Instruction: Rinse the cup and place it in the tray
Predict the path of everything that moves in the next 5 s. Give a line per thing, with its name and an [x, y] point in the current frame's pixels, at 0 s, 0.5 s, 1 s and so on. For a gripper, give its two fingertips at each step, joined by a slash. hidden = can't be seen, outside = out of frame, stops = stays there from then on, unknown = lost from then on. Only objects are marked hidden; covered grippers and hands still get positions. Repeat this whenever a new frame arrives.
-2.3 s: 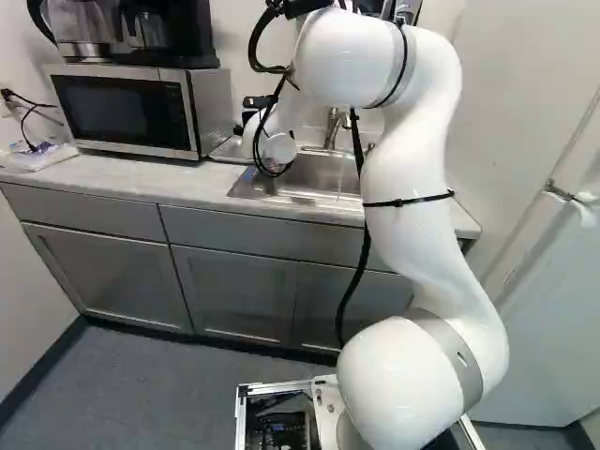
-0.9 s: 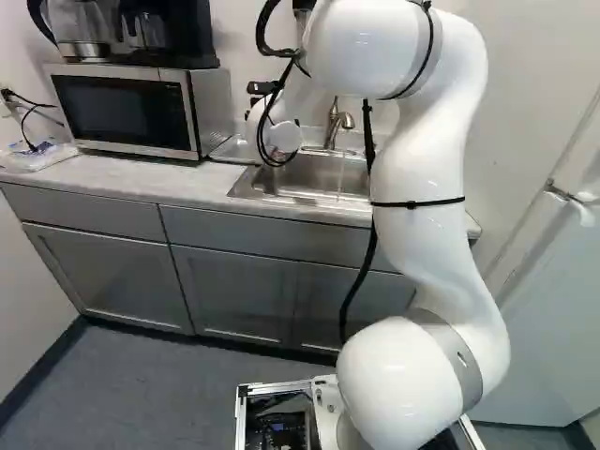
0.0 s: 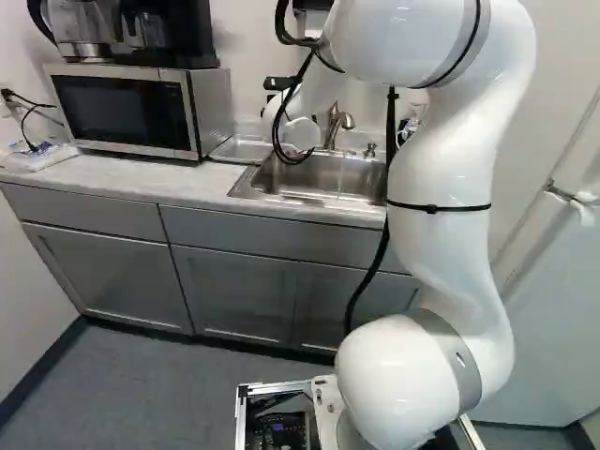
black robot gripper: [265, 116]/[292, 118] [278, 121]/[305, 123] [288, 130]/[316, 132] [296, 139]/[323, 141] [301, 147]/[329, 149] [307, 154]/[335, 156] [317, 155]/[346, 157] [328, 155]/[356, 157] [334, 156]/[362, 157] stops

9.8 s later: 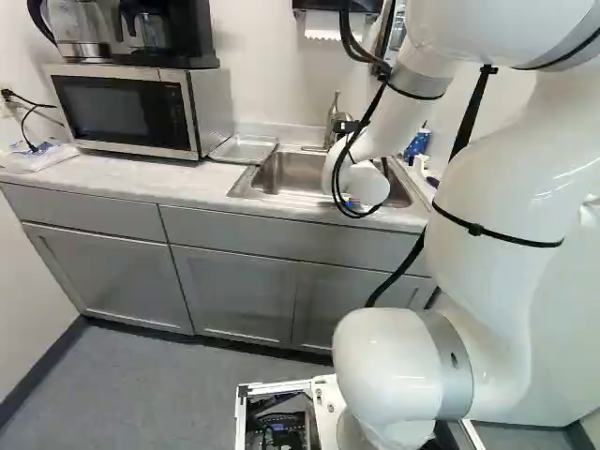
black robot gripper: [334, 156]/[362, 157] [334, 156]/[362, 157] [331, 156]/[359, 157] [323, 155]/[351, 157] [311, 153]/[339, 155] [299, 146]/[328, 148] [296, 139]/[324, 141] [291, 132]/[319, 134] [282, 126]/[310, 127] [277, 123]/[306, 125] [277, 120]/[304, 129]

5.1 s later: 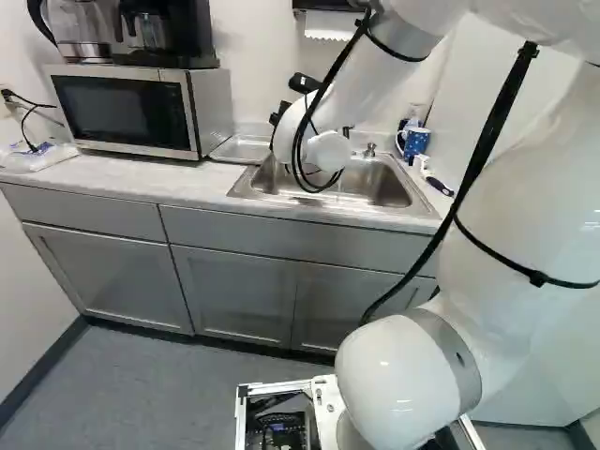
dark blue cup: [286, 135] [282, 134] [279, 132] [277, 128] [275, 125] [275, 121] [274, 118] stops
black robot gripper: [277, 119]/[304, 129] [279, 116]/[301, 133] [281, 113]/[298, 134] [283, 110]/[294, 135] [285, 108]/[290, 136] [287, 108]/[286, 136] [290, 108]/[281, 135] [292, 109]/[276, 132] stops

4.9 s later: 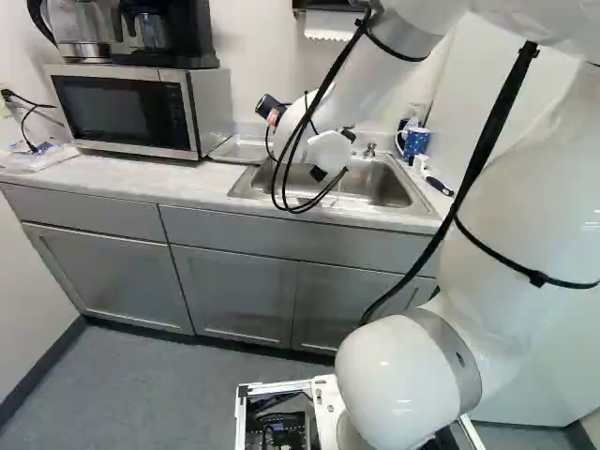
dark blue cup: [275, 113] [274, 116] [275, 121] [275, 124] [276, 127] [278, 131] [281, 133] [283, 134] hidden hidden hidden
black robot gripper: [292, 110]/[275, 132] [291, 109]/[279, 134] [287, 108]/[285, 136] [285, 108]/[289, 136] [283, 110]/[293, 136] [281, 112]/[297, 135] [280, 115]/[300, 133] [278, 117]/[302, 131] [278, 120]/[304, 129] [277, 122]/[306, 127] [274, 120]/[302, 124]

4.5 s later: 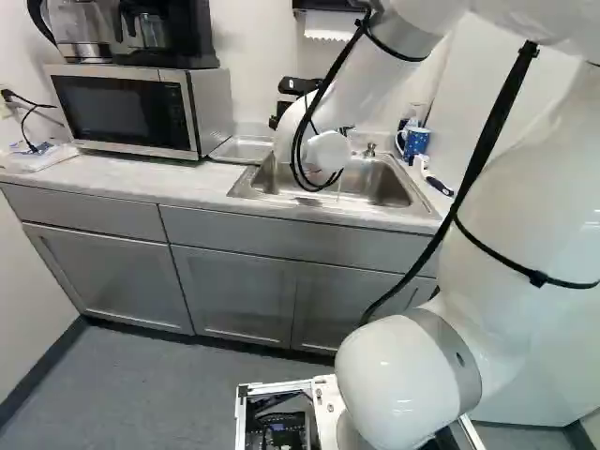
black robot gripper: [277, 122]/[306, 127] [274, 120]/[302, 124] [270, 118]/[298, 121] [260, 116]/[288, 118] [248, 114]/[276, 116] [242, 114]/[270, 116] [241, 119]/[268, 121] [240, 128]/[268, 130] [240, 133]/[267, 135] stops

